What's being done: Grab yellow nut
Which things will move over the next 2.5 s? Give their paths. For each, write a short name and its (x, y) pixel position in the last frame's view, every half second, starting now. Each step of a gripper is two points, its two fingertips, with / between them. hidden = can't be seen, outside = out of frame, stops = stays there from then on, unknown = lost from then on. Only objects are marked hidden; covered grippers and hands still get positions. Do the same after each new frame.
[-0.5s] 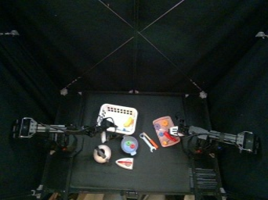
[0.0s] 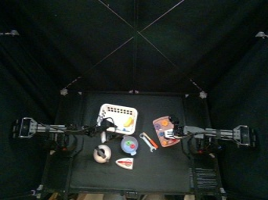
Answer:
right gripper: (165, 137)/(165, 132) (164, 140)/(163, 135) (163, 143)/(162, 138) (162, 145)/(160, 140) stops

